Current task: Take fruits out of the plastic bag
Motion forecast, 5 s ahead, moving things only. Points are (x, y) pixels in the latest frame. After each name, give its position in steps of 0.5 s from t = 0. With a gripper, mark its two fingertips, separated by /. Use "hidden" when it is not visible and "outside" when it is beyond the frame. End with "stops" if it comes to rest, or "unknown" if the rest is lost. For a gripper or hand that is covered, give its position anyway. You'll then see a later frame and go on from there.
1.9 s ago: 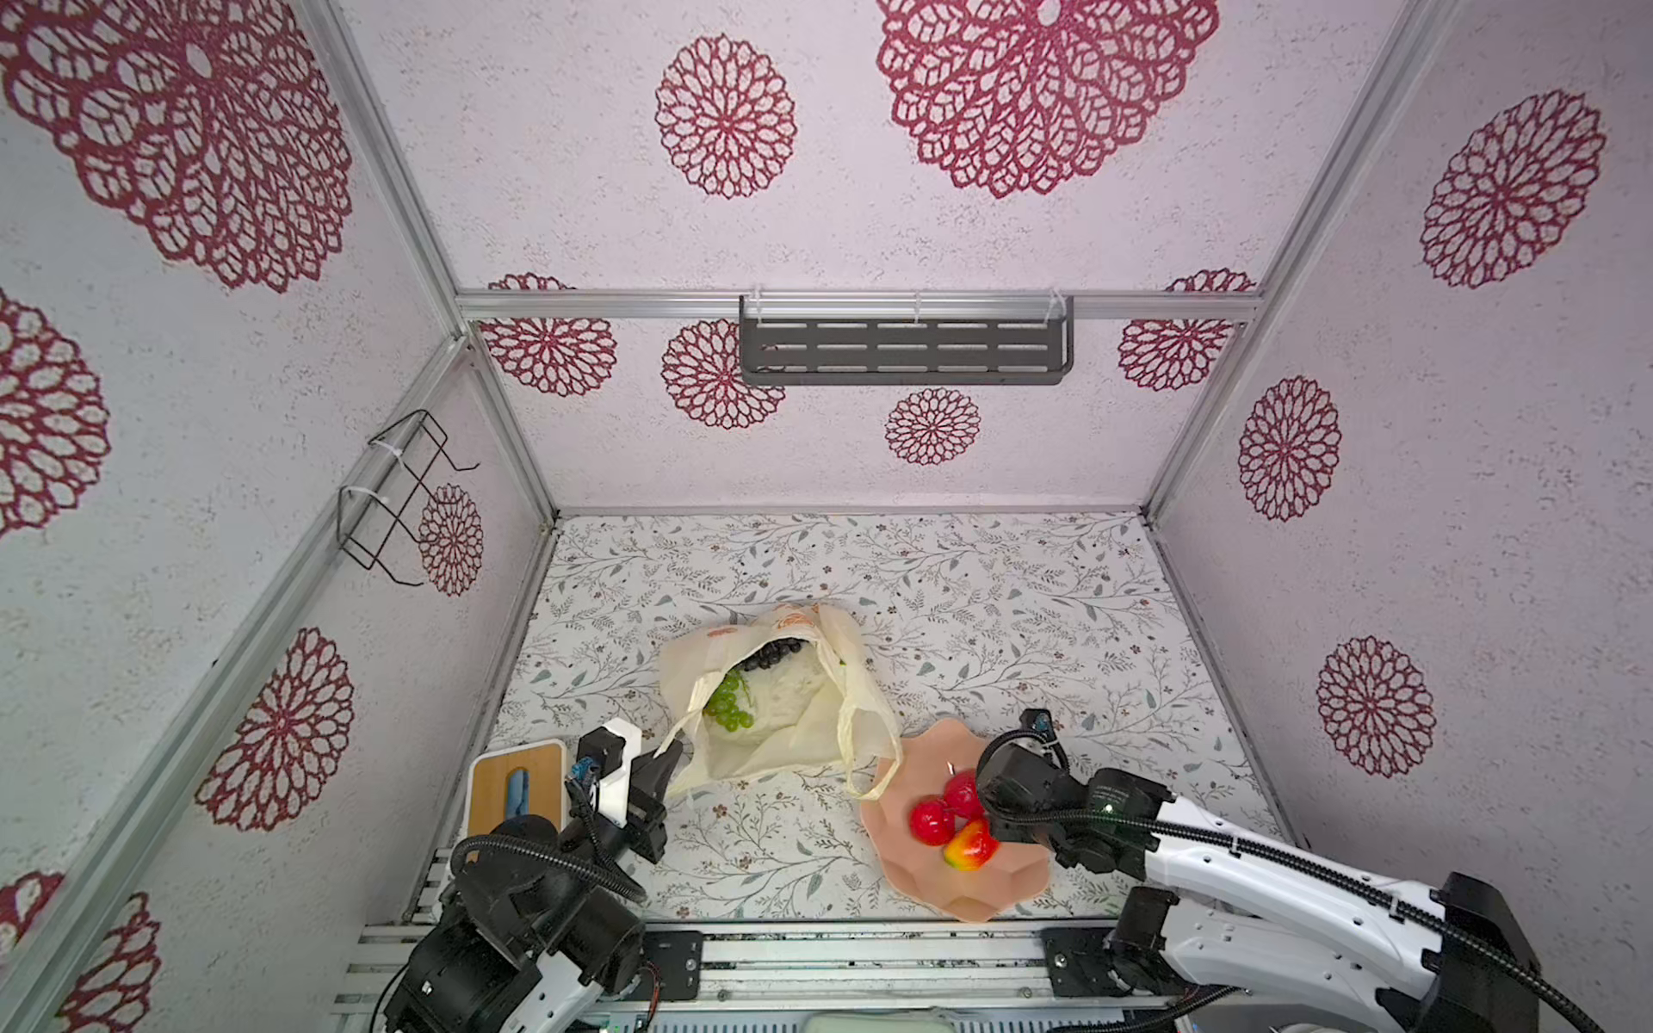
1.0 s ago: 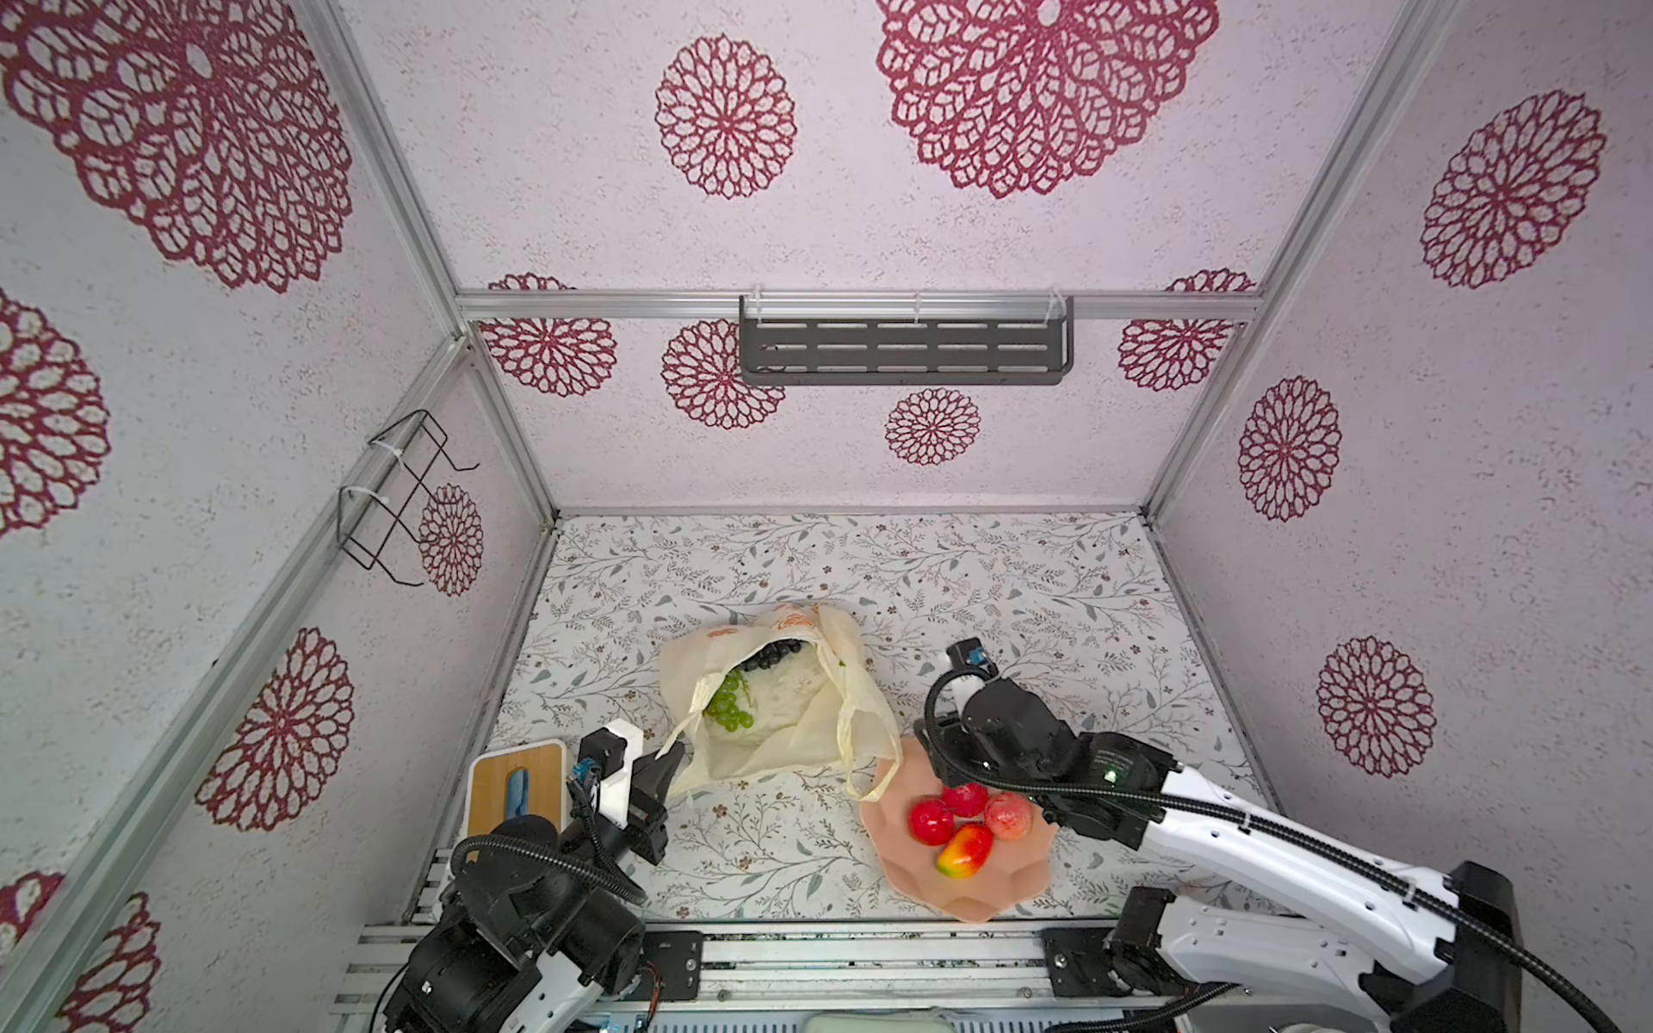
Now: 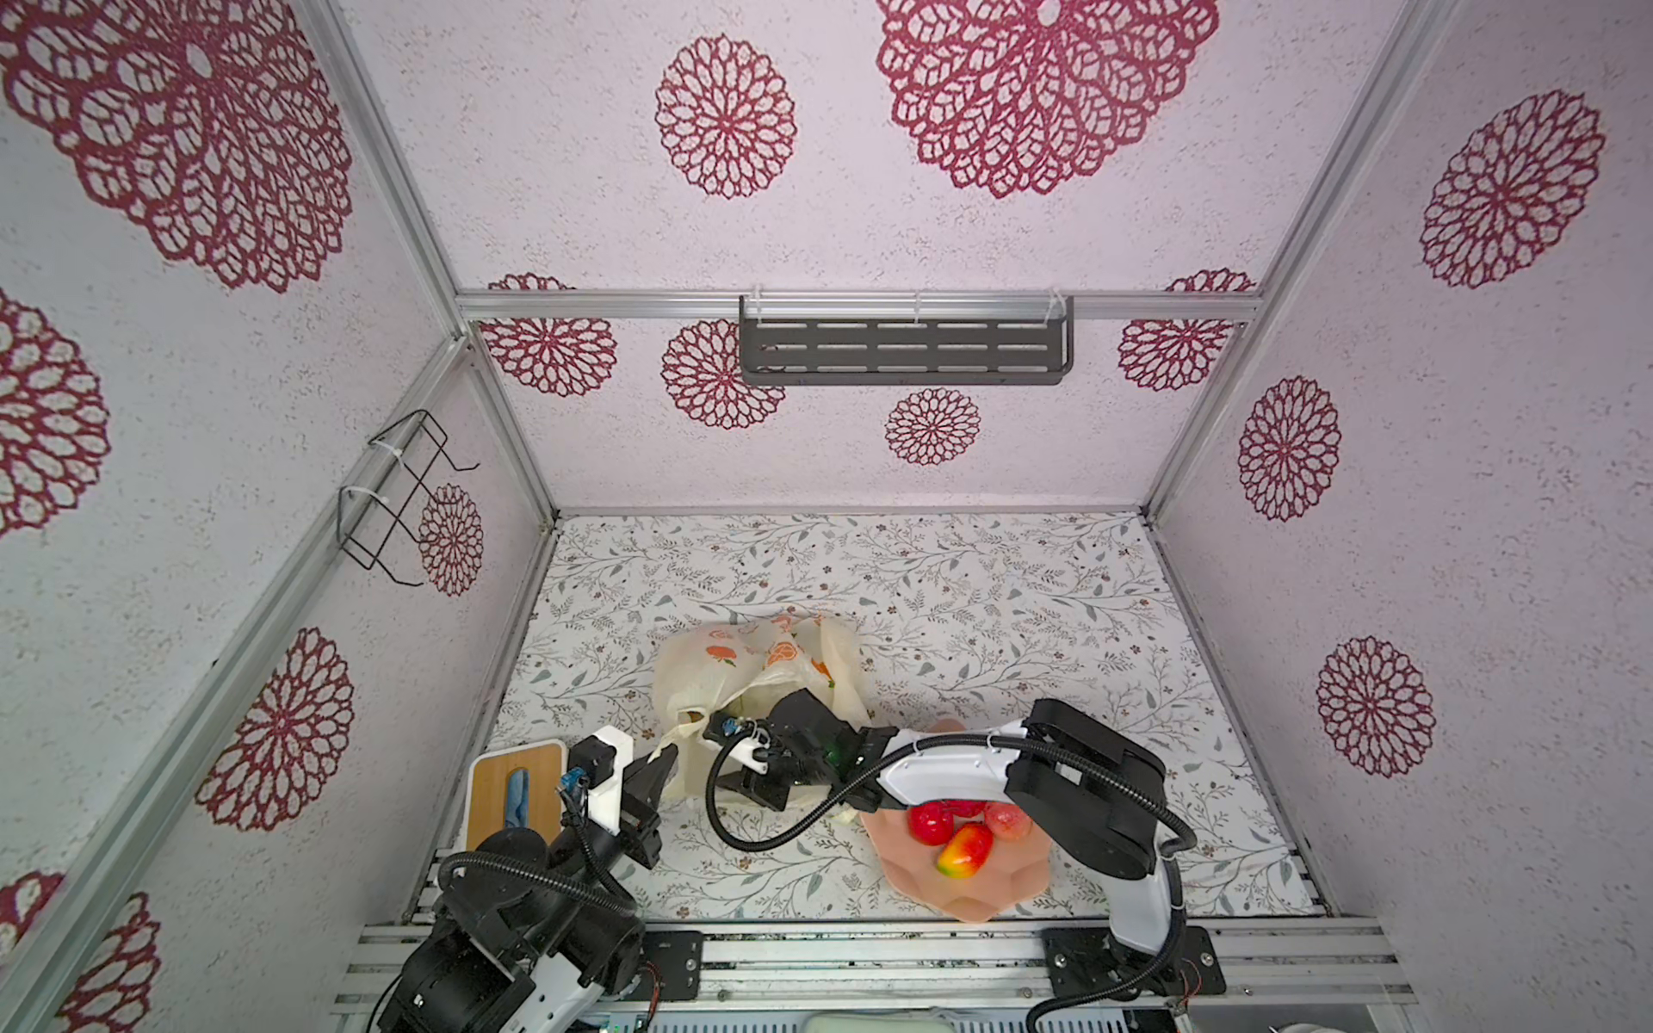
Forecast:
red apple: hidden hidden hidden hidden hidden hidden hidden (762, 679) (754, 704) (805, 732) (882, 761)
robot's right gripper: (717, 779)/(724, 749) (718, 740)/(736, 705) (710, 686)/(749, 658) (702, 651)/(751, 630) (693, 647)/(741, 623) (684, 643)/(730, 619) (704, 643)/(730, 628) (728, 664)/(752, 648) (743, 703)/(763, 682) (791, 738)/(808, 713) (912, 761)/(937, 744)

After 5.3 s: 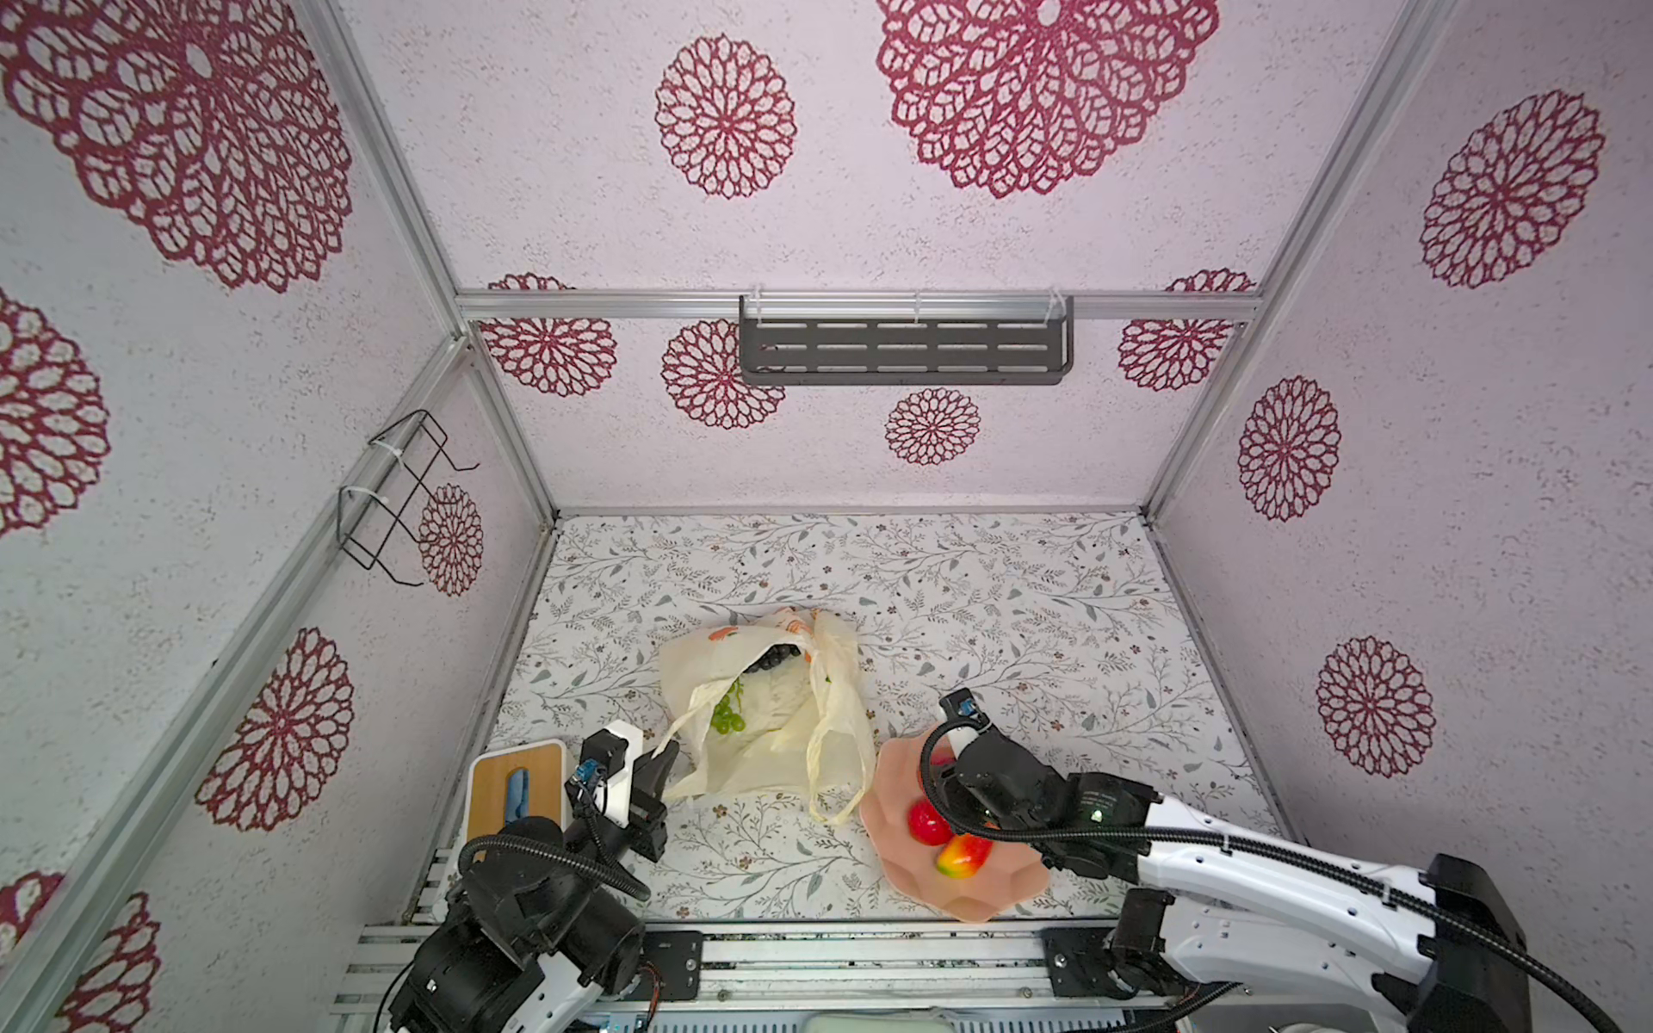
robot's right gripper: (928, 773)/(954, 758) (915, 768)/(947, 749) (912, 774)/(956, 744) (901, 741)/(942, 714) (855, 723)/(887, 699) (756, 685)/(766, 675) (715, 734)/(726, 716) (739, 770)/(751, 747) (720, 802)/(736, 759) (695, 771)/(703, 747) (686, 707)/(707, 671)

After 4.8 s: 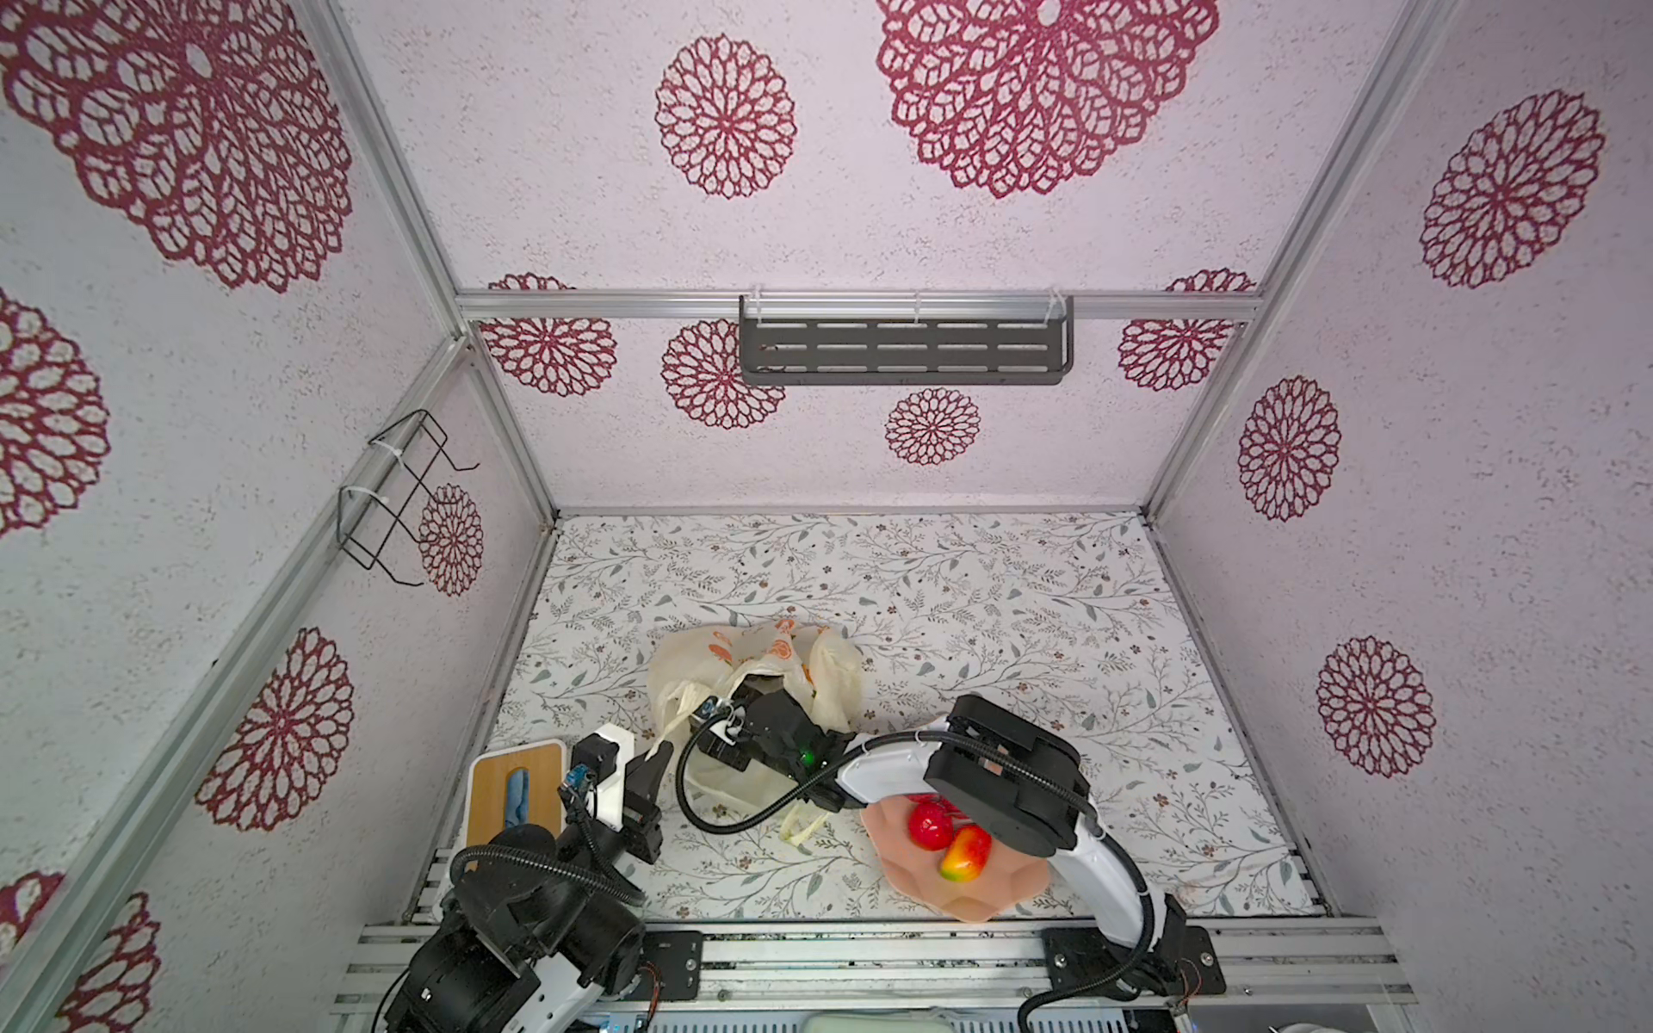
cream plastic bag: (754, 723) (755, 718) (751, 718) (757, 717) (774, 726) (785, 738) stops
robot's left gripper: (669, 747)/(671, 748) (684, 748)/(686, 749) (686, 749)/(688, 750) (665, 742)/(667, 743) (657, 741)/(659, 741) (657, 741)/(658, 741) (658, 741)/(660, 742) (652, 739)/(654, 740) (627, 732)/(629, 732) (607, 729)/(609, 729) (606, 729)/(608, 729)
robot's right gripper: (689, 722)/(708, 686) (655, 712)/(683, 670) (643, 702)/(671, 669) (658, 703)/(688, 671) (703, 722)/(728, 689) (712, 739)/(730, 709) (693, 731)/(713, 698) (697, 722)/(714, 698) (700, 744)/(714, 719) (714, 744)/(727, 718) (732, 751)/(742, 721)

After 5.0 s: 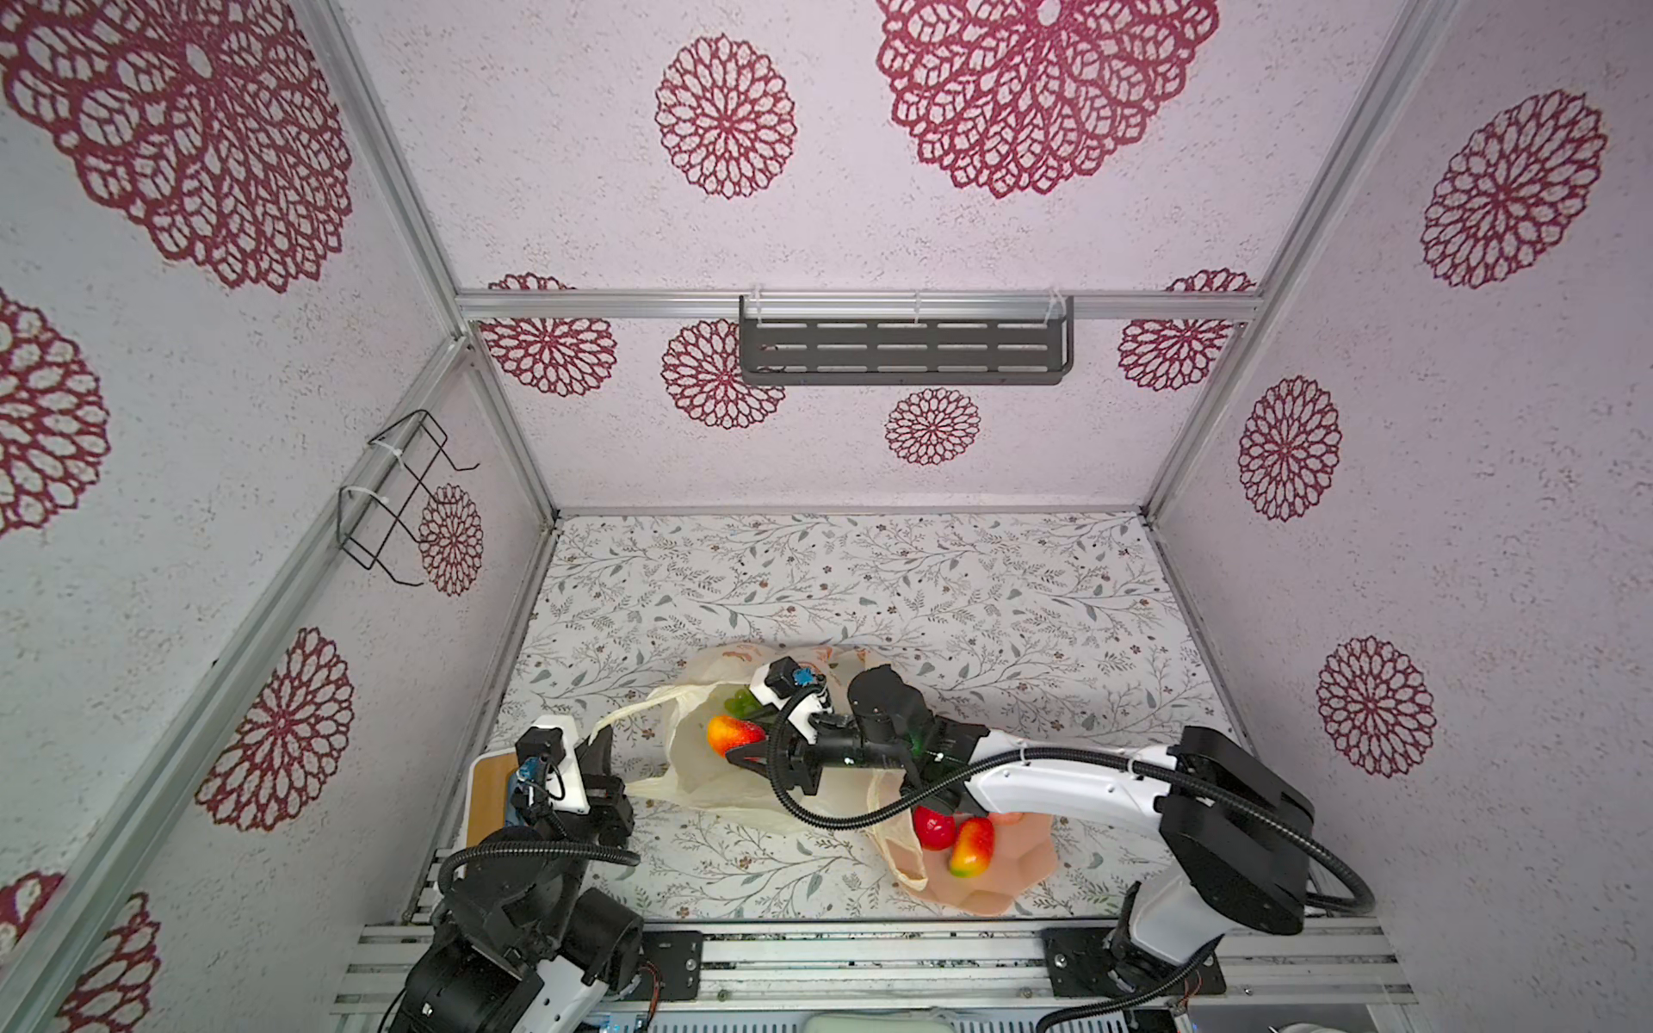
red-orange mango: (733, 733) (856, 733) hidden hidden hidden (1010, 852) stops
robot's left gripper: (606, 729)/(608, 729) (604, 728)/(606, 728) (600, 728)/(602, 728) (600, 728)/(602, 728) (600, 729)/(602, 729) (600, 729)/(602, 729) (601, 729)/(603, 729) (610, 730)/(612, 730) (635, 735)/(637, 735) stops
robot's right gripper: (729, 751)/(739, 721) (843, 746)/(861, 720) (956, 787)/(983, 778) (1001, 823)/(1030, 822) (995, 840)/(1037, 839) (990, 834)/(1032, 832) (928, 774)/(954, 763) (753, 747)/(765, 729) (737, 747)/(758, 718) (727, 738)/(758, 709) (730, 735)/(745, 723)

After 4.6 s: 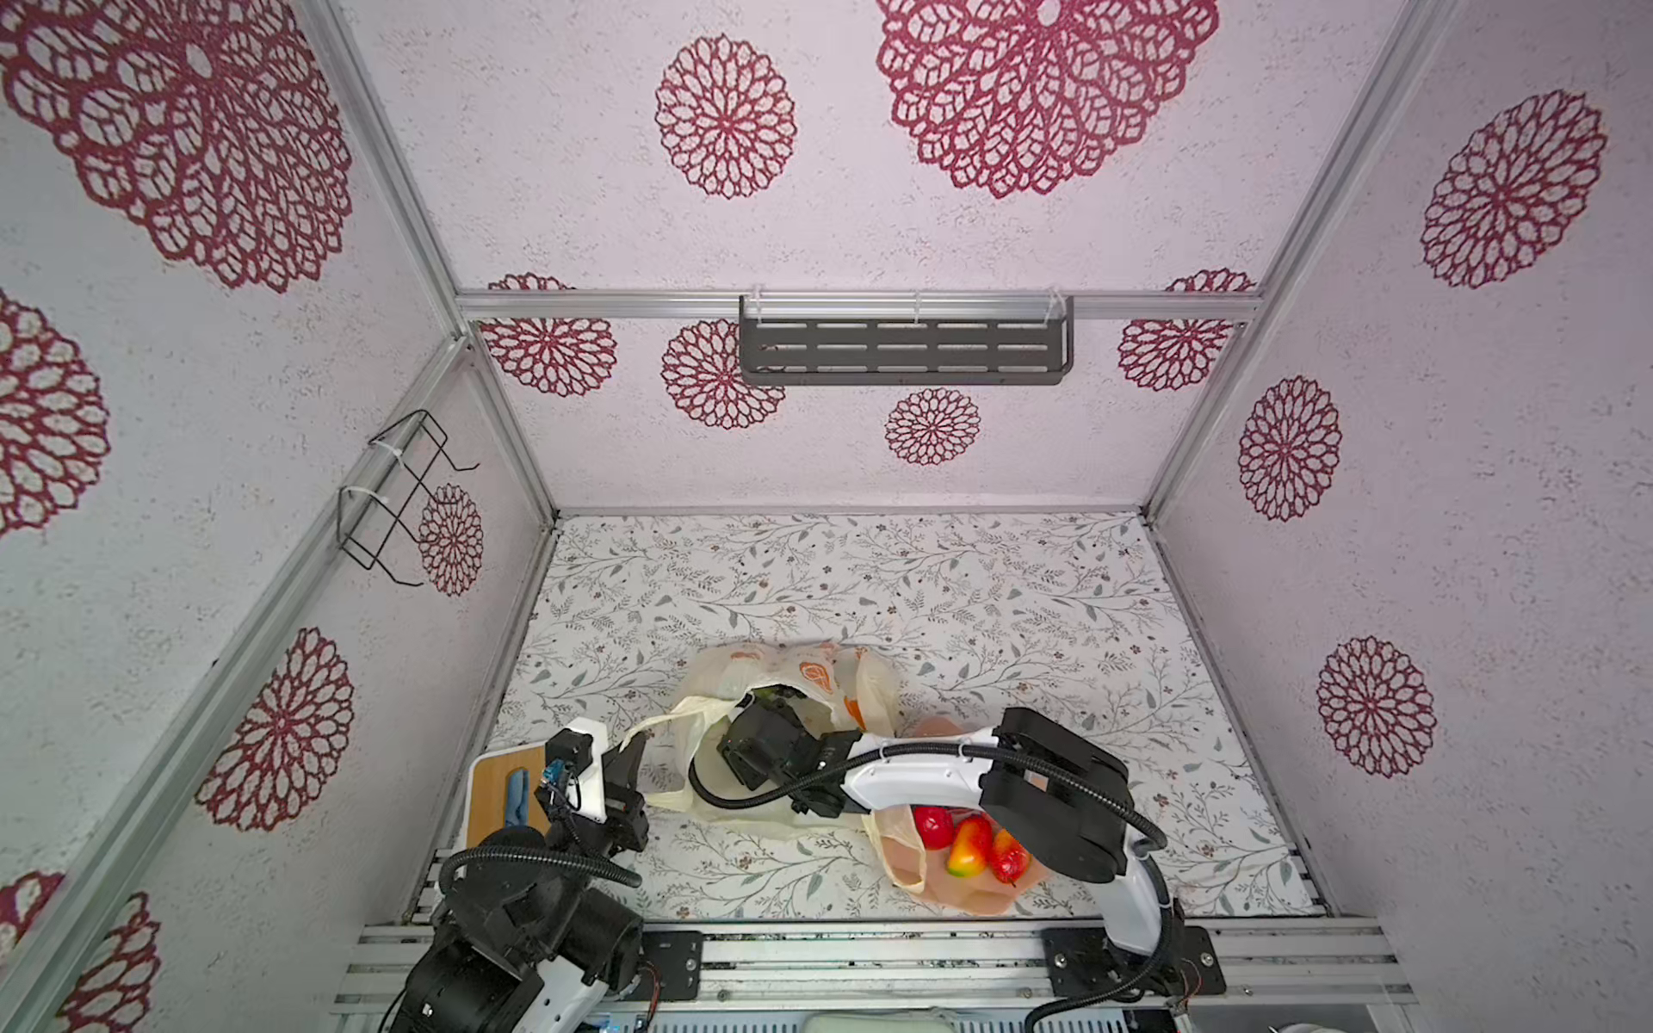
green grapes: hidden hidden (739, 738) (737, 733) (734, 727) (740, 732) (783, 702) (867, 697) (933, 712) (962, 733) (971, 755)
robot's right gripper: (727, 736)/(759, 707) (729, 731)/(738, 724) (735, 735)/(737, 732) (723, 720)/(726, 717) (731, 717)/(733, 715) (748, 734)/(749, 730) (793, 702)/(795, 699) (872, 696)/(875, 693) (940, 707)/(943, 705) (967, 727)/(970, 725) (971, 739)/(974, 737)

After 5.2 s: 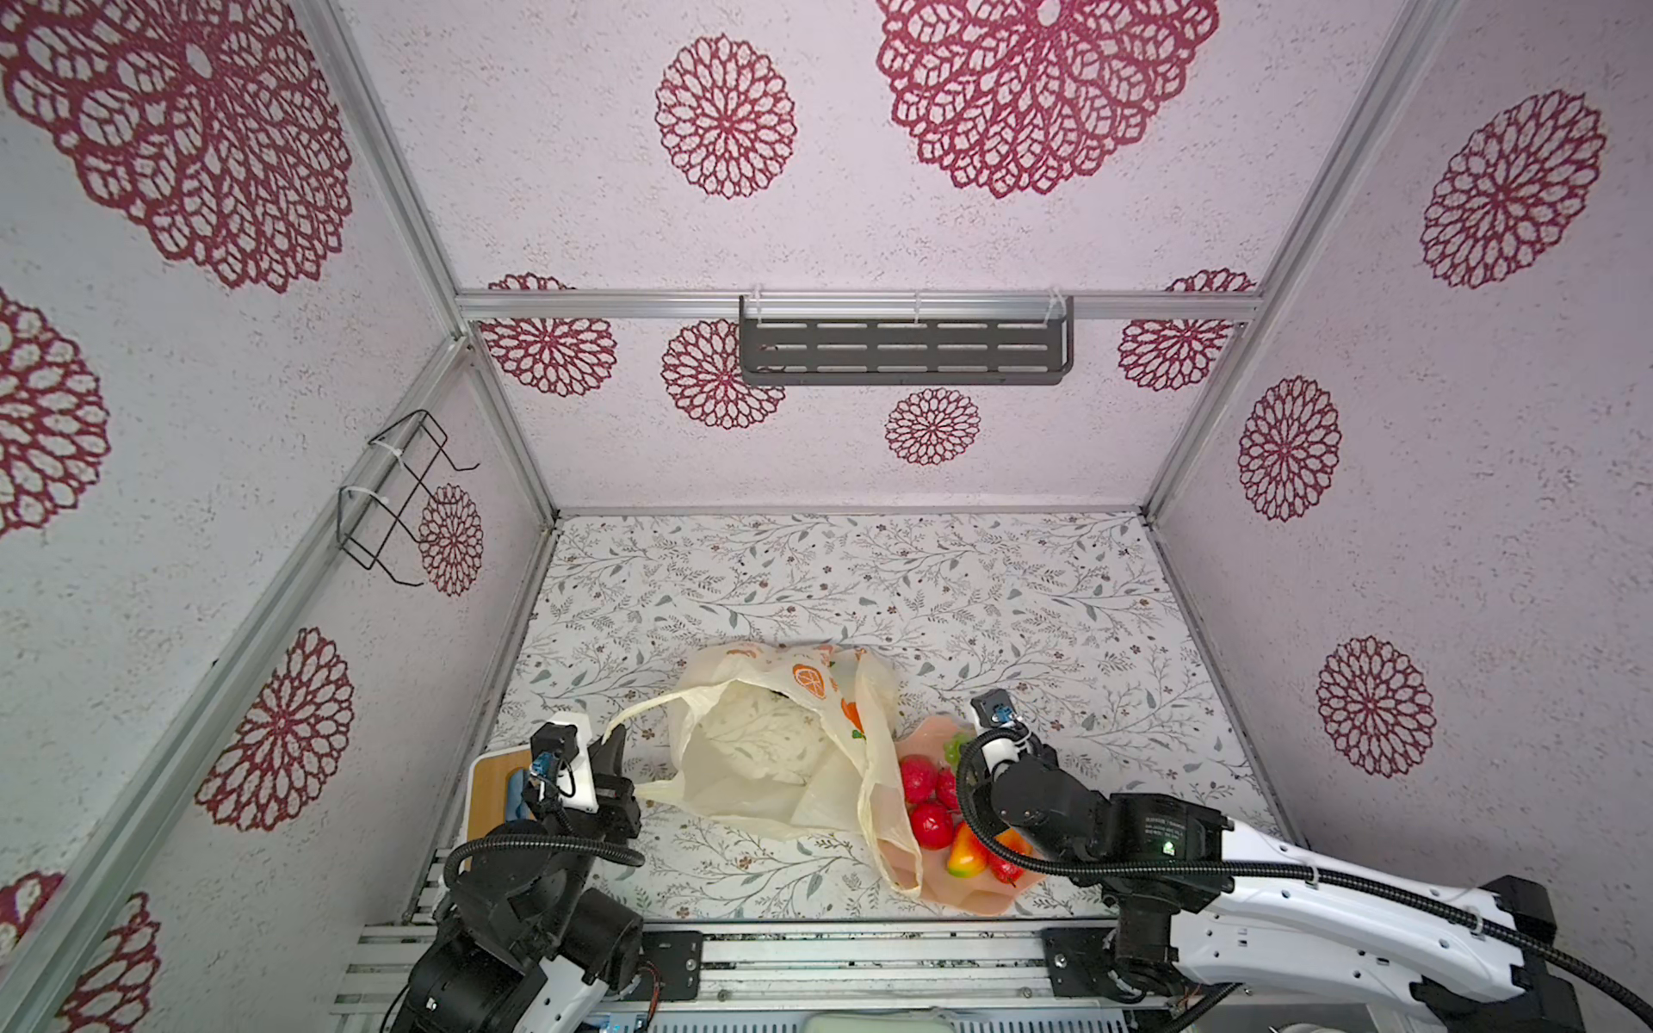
robot's right gripper: (964, 750)/(967, 748) (957, 758)/(963, 754) (954, 773)/(976, 760) (954, 771)/(980, 757) (856, 755)/(874, 737) (749, 754)/(765, 732) (741, 743)/(757, 722) (765, 712)/(784, 693) (784, 701)/(804, 684) (789, 695)/(811, 679) (777, 687)/(806, 667)

